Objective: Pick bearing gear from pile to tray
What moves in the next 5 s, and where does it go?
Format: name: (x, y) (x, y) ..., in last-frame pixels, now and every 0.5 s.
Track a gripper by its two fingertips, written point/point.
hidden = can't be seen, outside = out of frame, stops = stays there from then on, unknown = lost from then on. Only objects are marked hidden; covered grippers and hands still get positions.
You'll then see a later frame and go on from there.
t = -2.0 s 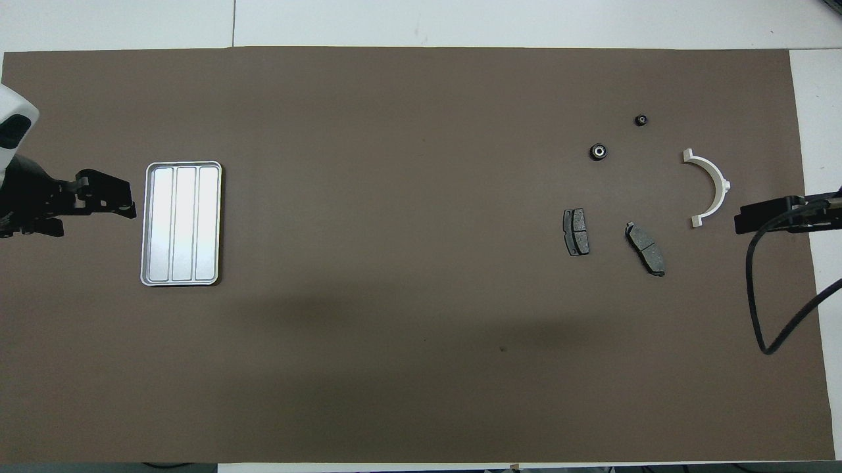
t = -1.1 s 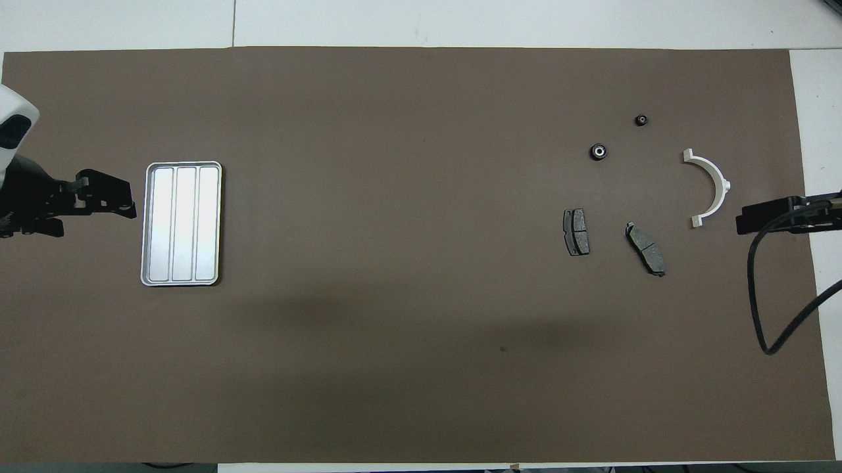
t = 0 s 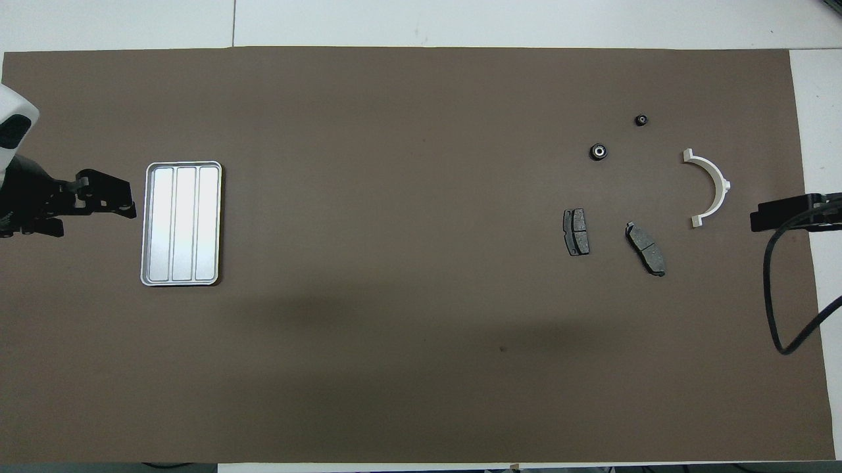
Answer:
robot's right gripper: (835, 220)/(758, 221) (820, 219)/(745, 218) (713, 196)/(651, 192) (645, 173)/(595, 170) (637, 156)/(592, 156) (629, 149)/(584, 150) (625, 147)/(584, 147) (623, 150)/(583, 150) (617, 153)/(583, 153) (606, 152)/(590, 152) (614, 152)/(598, 152)

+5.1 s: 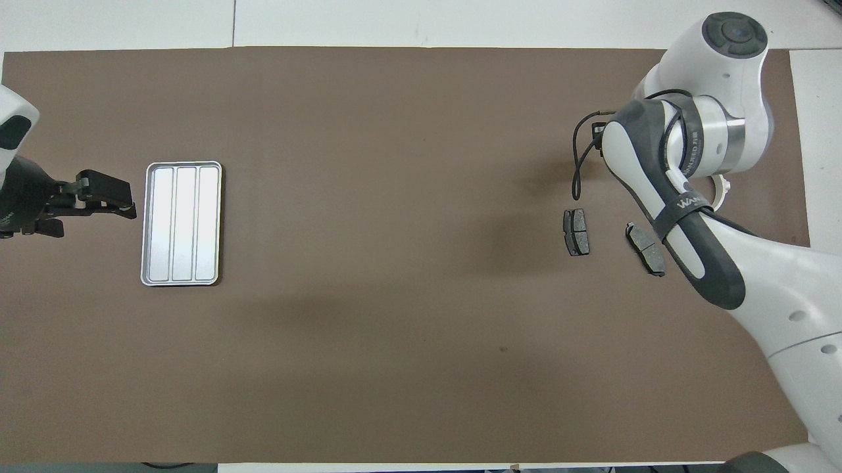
robot's left gripper: (127, 209)/(57, 227) (127, 209)/(57, 227) (127, 209)/(57, 227) (127, 209)/(57, 227) (127, 209)/(57, 227) (127, 209)/(57, 227) (127, 209)/(57, 227) (127, 209)/(57, 227) (129, 208)/(59, 224) (200, 197)/(138, 219) (324, 206)/(274, 234)
robot's right gripper: (621, 150)/(603, 150) (587, 155)/(567, 152) (466, 194)/(447, 185) (383, 238)/(366, 228) (368, 245)/(353, 236) (372, 255)/(357, 246) (379, 260)/(362, 249) (459, 206)/(412, 185) (585, 145)/(528, 139) (680, 117)/(628, 124) (687, 116)/(640, 127)

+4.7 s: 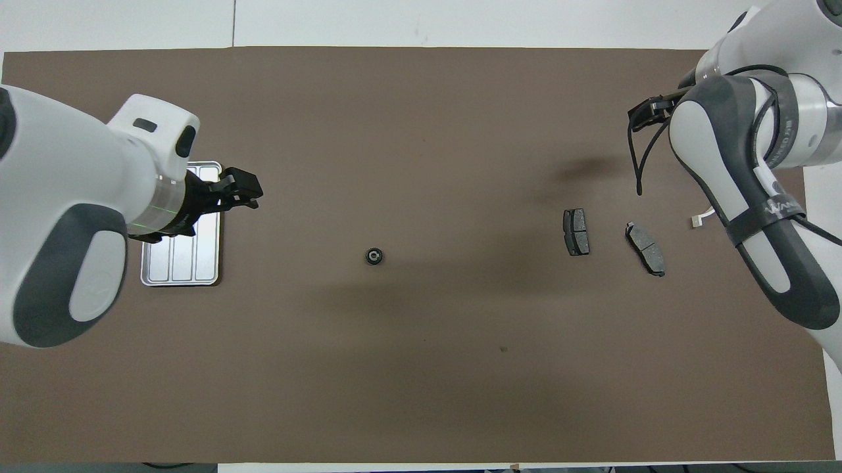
larger black bearing gear: (375, 256) (375, 256) (375, 256) (375, 256) hidden hidden hidden hidden (243, 234) (209, 237) (178, 247)
robot's left gripper: (243, 200)/(185, 225) (348, 214)/(301, 240) (389, 233)/(350, 256) (389, 234)/(351, 257) (391, 239)/(360, 259) (389, 239)/(358, 258) (384, 242)/(363, 255) (378, 244)/(364, 253) (289, 229)/(272, 236) (186, 224)/(167, 226) (185, 240)/(167, 240)
robot's right gripper: (685, 115)/(635, 125) (680, 122)/(635, 133) (669, 120)/(626, 131) (667, 114)/(624, 125) (662, 116)/(626, 124) (663, 118)/(628, 126) (649, 122)/(637, 124) (648, 123)/(638, 126) (661, 122)/(649, 126) (576, 155)/(562, 153) (444, 212)/(432, 205)

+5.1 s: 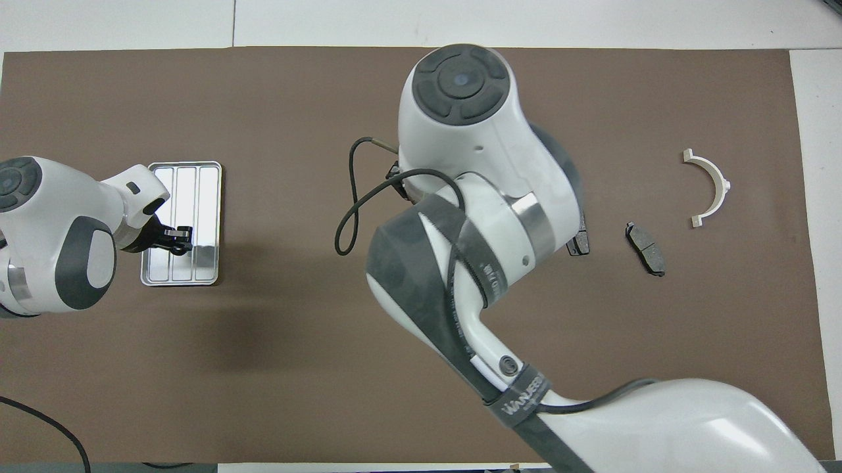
robot's left gripper: (184, 242)/(166, 242) (178, 244)/(160, 244) (186, 248)/(169, 249) (191, 243)/(153, 247) (231, 214)/(183, 230) (355, 230)/(320, 251) (376, 243)/(348, 261) (375, 240)/(351, 255) (374, 242)/(354, 255) (372, 244)/(357, 254) (340, 230)/(330, 236)
robot's right gripper: (422, 222)/(410, 214) (371, 255)/(361, 247) (367, 260)/(358, 252) (378, 264)/(360, 250) (442, 207)/(398, 179) (613, 132)/(553, 130) (728, 111)/(664, 117) (778, 107)/(709, 120) (827, 139)/(750, 154) (821, 173)/(749, 186) (817, 184)/(744, 187)

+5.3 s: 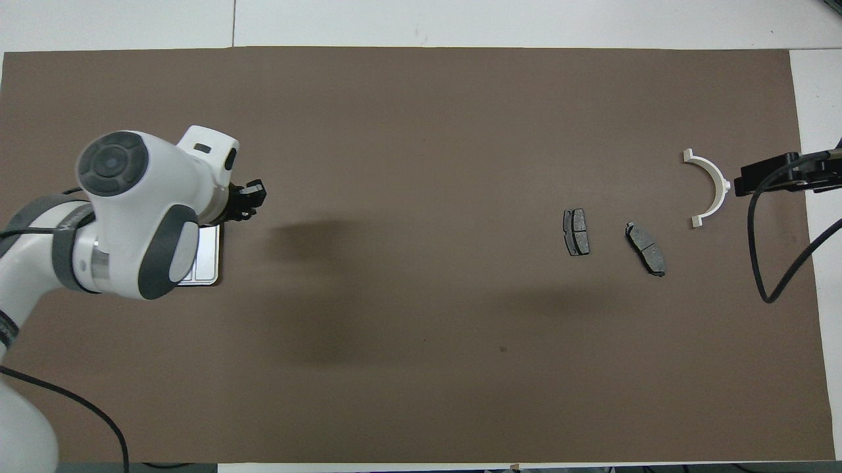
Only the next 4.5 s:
smaller black bearing gear: (247, 213) (175, 203) (182, 208) stops
robot's left gripper: (260, 209)/(249, 214) (173, 196)/(161, 200) (182, 202)/(171, 205) (186, 207)/(174, 210) (192, 197)/(156, 206) (134, 200)/(75, 215) (110, 223)/(43, 239) (124, 200)/(57, 211) (125, 204)/(58, 214) (119, 203)/(50, 213)

